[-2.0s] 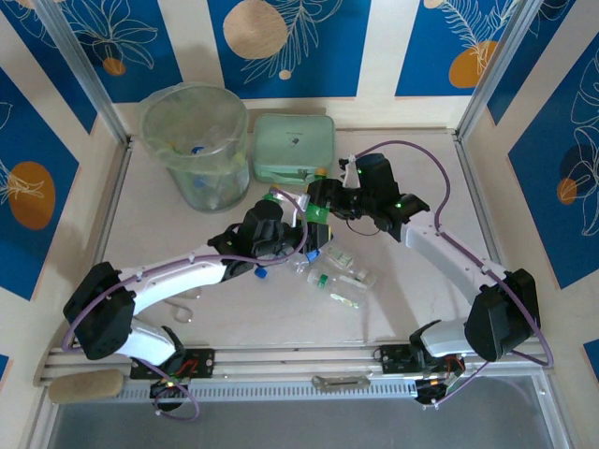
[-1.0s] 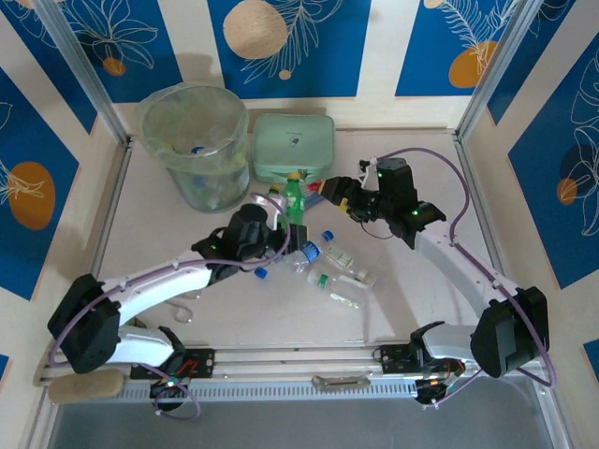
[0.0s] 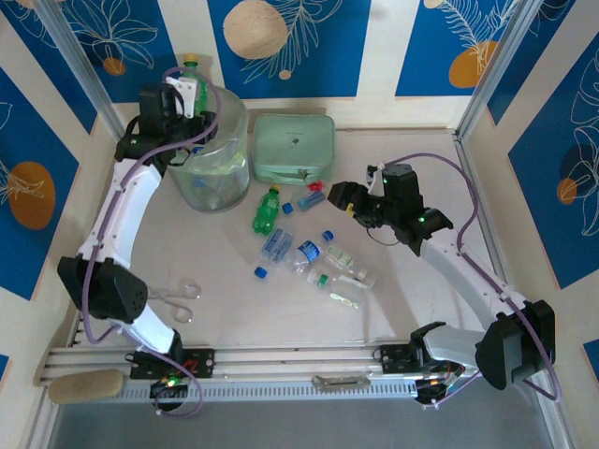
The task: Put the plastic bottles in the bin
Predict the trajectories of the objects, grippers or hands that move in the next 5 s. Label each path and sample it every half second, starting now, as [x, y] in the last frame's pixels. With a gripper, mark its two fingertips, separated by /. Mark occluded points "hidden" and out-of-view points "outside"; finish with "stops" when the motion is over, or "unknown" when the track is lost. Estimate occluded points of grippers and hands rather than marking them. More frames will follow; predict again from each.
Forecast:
green bottle with yellow cap: [194, 94] [194, 113] [194, 132] [194, 144] stops
clear bottle with red flower label: [305, 198] [305, 198] [305, 198] [305, 198] [305, 198] [306, 199] [308, 199] [314, 201] [333, 212] [340, 219] [341, 214]
robot's left gripper: [189, 116]/[211, 118] [193, 135]/[213, 137] [187, 130]/[219, 131] [199, 163]/[227, 161] [218, 213]/[238, 209] [234, 226]/[254, 222] [238, 228]/[258, 224] [240, 230]/[261, 226] [248, 229]/[269, 226] stops
robot's right gripper: [330, 195]/[346, 206] [333, 195]/[349, 207] [334, 199]/[350, 210] [312, 205]/[330, 216] [310, 191]/[328, 205] [311, 180]/[328, 196] [315, 184]/[328, 198] [319, 186]/[330, 198] [337, 196]/[349, 206] [339, 204]/[357, 217] [340, 204]/[354, 213]

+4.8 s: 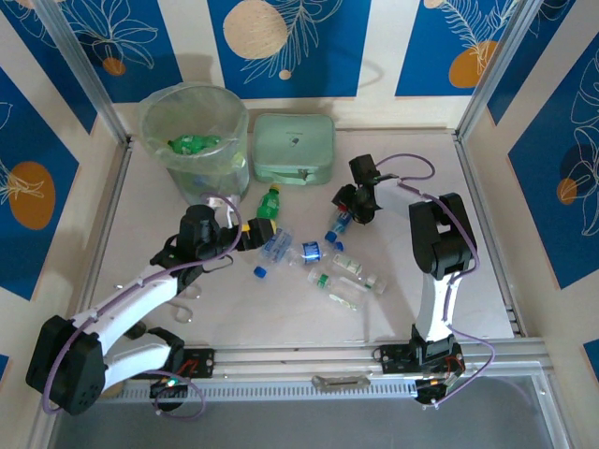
clear bottle with red flower label: [342, 219] [340, 206] [328, 206] [316, 206] [305, 206] [287, 193] [237, 124] [203, 96] [205, 110] [214, 121] [216, 123]
robot's left gripper: [252, 228]/[274, 225] [259, 222]/[281, 220] [286, 217]/[308, 218] [300, 219]/[318, 220] [305, 216]/[316, 217] [287, 214]/[300, 215] [226, 124]/[245, 130] [190, 101]/[210, 108] [193, 116]/[211, 122] [182, 113]/[216, 122] [192, 129]/[224, 130]
robot's right gripper: [340, 205]/[356, 216] [339, 190]/[352, 199] [315, 176]/[328, 184] [304, 190]/[317, 197] [300, 191]/[313, 198] [324, 182]/[337, 196] [334, 190]/[347, 205] [343, 193]/[358, 207] [349, 197]/[365, 212] [351, 199]/[366, 214] [338, 199]/[358, 216]

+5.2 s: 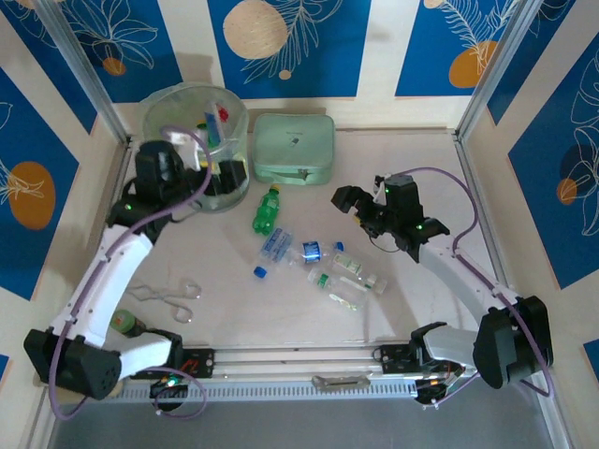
green bottle with yellow cap: [267, 210] [267, 210] [267, 210] [267, 209] [268, 204] [269, 199] [263, 186] [230, 143] [198, 108] [180, 108] [184, 126]
robot's left gripper: [215, 165]/[244, 165] [244, 224]/[272, 221] [254, 211]/[284, 214] [253, 208]/[281, 213] [252, 212]/[276, 216] [257, 213]/[273, 216] [261, 192]/[277, 195] [250, 154]/[267, 159] [183, 118]/[203, 121] [168, 117]/[187, 117] [172, 125]/[198, 124]
robot's right gripper: [335, 199]/[356, 216] [330, 199]/[350, 216] [334, 198]/[354, 215] [342, 200]/[363, 217] [344, 202]/[365, 220] [344, 203]/[366, 220] [342, 202]/[364, 220] [333, 203]/[354, 220] [334, 201]/[355, 218] [342, 200]/[364, 217] [347, 203]/[369, 220]

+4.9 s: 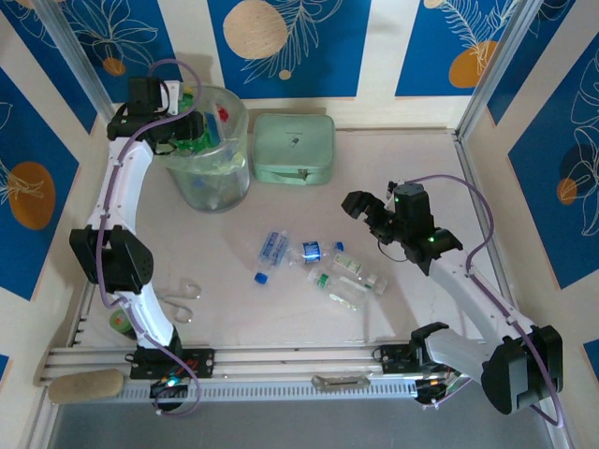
green bottle with yellow cap: [184, 123] [183, 134] [183, 144] stops
clear bottle with pale blue label: [272, 254] [272, 254] [272, 254] [272, 254] [272, 254] [272, 254] [271, 254] [270, 248] [258, 205] [239, 166] [215, 142]
robot's left gripper: [173, 125]/[197, 124] [163, 118]/[198, 115] [203, 171]/[233, 170] [234, 235]/[262, 236] [255, 245]/[282, 250] [260, 249]/[284, 254] [264, 245]/[283, 251] [266, 243]/[281, 247] [265, 194]/[282, 200] [209, 123]/[230, 128] [180, 83]/[201, 87]
robot's right gripper: [347, 202]/[369, 220] [347, 202]/[369, 220] [338, 204]/[361, 221] [328, 202]/[351, 218] [332, 211]/[358, 226] [337, 217]/[363, 233] [338, 218]/[364, 234] [339, 218]/[364, 235] [333, 211]/[357, 227] [320, 215]/[344, 227] [322, 218]/[347, 230]

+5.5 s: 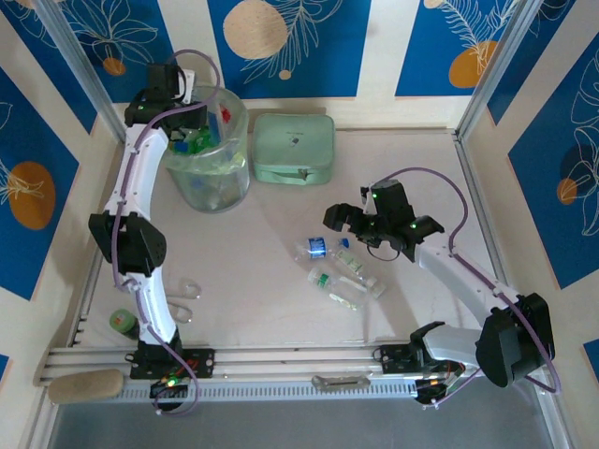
clear bottle with white label: [358, 270] [358, 270] [358, 270] [358, 270] [357, 270] [357, 266] [359, 256] [361, 247] [350, 230] [335, 224] [327, 226]
robot's left gripper: [179, 111]/[198, 113] [171, 110]/[206, 113] [203, 128]/[239, 134] [254, 201]/[281, 203] [267, 219]/[292, 220] [268, 219]/[294, 220] [270, 221]/[296, 222] [272, 223]/[299, 223] [293, 225]/[318, 230] [313, 227]/[337, 235] [323, 225]/[338, 230]
robot's right gripper: [328, 220]/[354, 231] [329, 220]/[356, 230] [335, 245]/[367, 250] [334, 265]/[364, 258] [336, 265]/[364, 254] [339, 261]/[365, 251] [343, 261]/[363, 253] [349, 247]/[367, 242] [347, 202]/[364, 205] [335, 199]/[349, 207] [323, 205]/[335, 213]

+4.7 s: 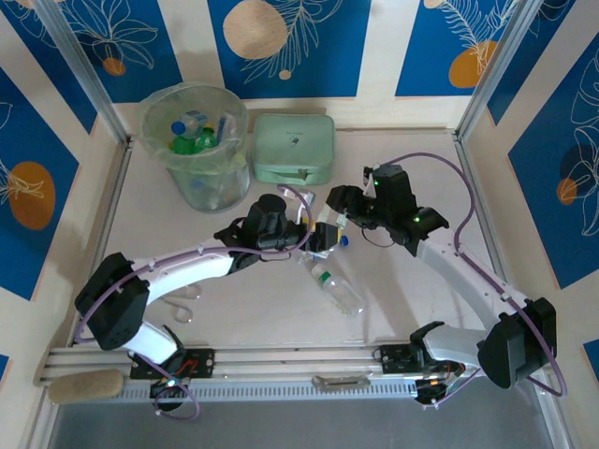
clear bottle with white label: [329, 225] [326, 227] [297, 196] [263, 157] [231, 121] [211, 107] [206, 116] [204, 124] stops
robot's left gripper: [318, 225]/[340, 232] [325, 225]/[337, 229] [322, 226]/[335, 230] [285, 191]/[301, 195] [215, 108]/[235, 113] [199, 101]/[218, 105] [190, 110]/[216, 115] [181, 106]/[217, 111] [211, 160]/[240, 159] [236, 220]/[261, 219] [241, 227]/[266, 225]
robot's right gripper: [330, 199]/[343, 207] [323, 205]/[336, 213] [342, 189]/[358, 202] [357, 201]/[374, 216] [355, 205]/[373, 220] [357, 207]/[376, 223] [358, 208]/[377, 223] [358, 208]/[377, 223] [340, 216]/[359, 233] [323, 237]/[343, 255] [316, 234]/[336, 253]

